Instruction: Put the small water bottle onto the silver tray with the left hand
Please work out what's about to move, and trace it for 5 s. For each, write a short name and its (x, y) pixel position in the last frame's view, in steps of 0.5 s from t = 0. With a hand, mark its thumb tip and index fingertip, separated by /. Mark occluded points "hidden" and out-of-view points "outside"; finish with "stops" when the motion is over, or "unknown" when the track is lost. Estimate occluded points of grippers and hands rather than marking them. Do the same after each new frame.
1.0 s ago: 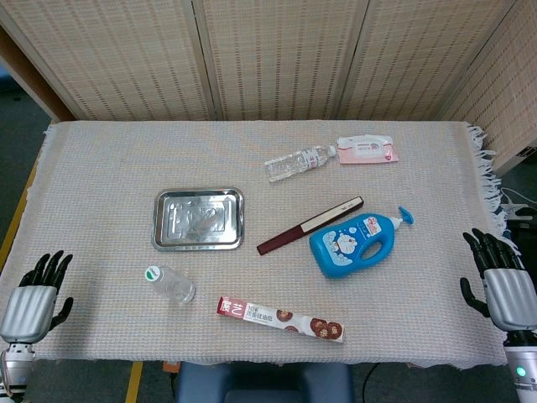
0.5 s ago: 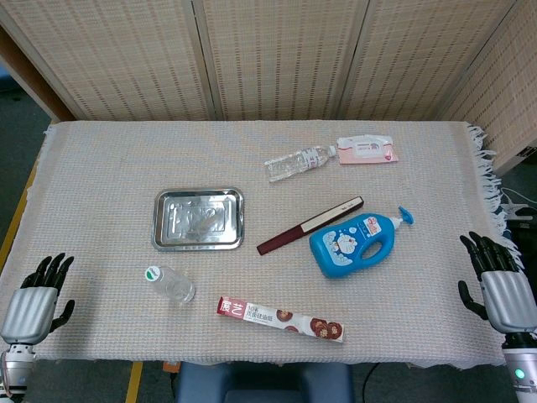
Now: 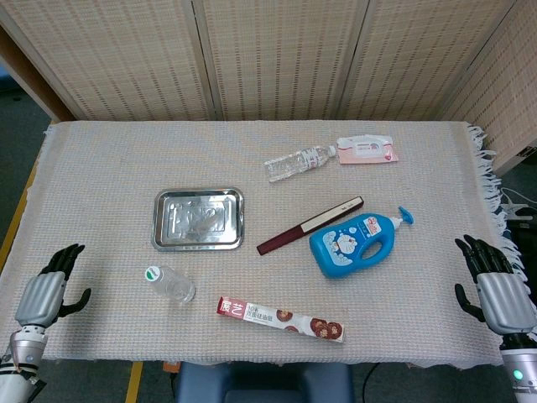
small clear water bottle with green-and-white cap: (171, 284) (171, 284) (171, 284) (173, 284) (177, 282) (178, 280) (167, 270) (135, 240) (124, 221) (126, 214) (128, 215)
left robot hand: (89, 289)/(84, 246) (128, 285)/(127, 243) (146, 300)/(149, 255) (169, 301)/(169, 254) (176, 296)/(176, 252) (180, 291)/(181, 257) (172, 280)/(171, 250) (139, 253)/(140, 222) (129, 234)/(128, 204) (134, 225)/(128, 196) (136, 226)/(132, 197)

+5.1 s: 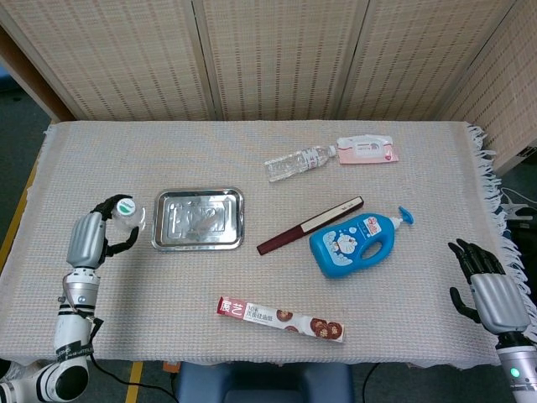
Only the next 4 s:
small clear water bottle with green-and-white cap: (128, 215) (139, 217) (138, 201) (134, 203) (135, 207) (157, 217) (176, 217) (182, 216) (184, 214)
left robot hand: (137, 227)/(133, 197) (144, 224)/(137, 209) (144, 209)/(137, 192) (140, 210)/(133, 194) (141, 215)/(134, 197) (163, 223)/(157, 205) (181, 223)/(175, 207) (187, 222)/(180, 207) (189, 231)/(177, 203)

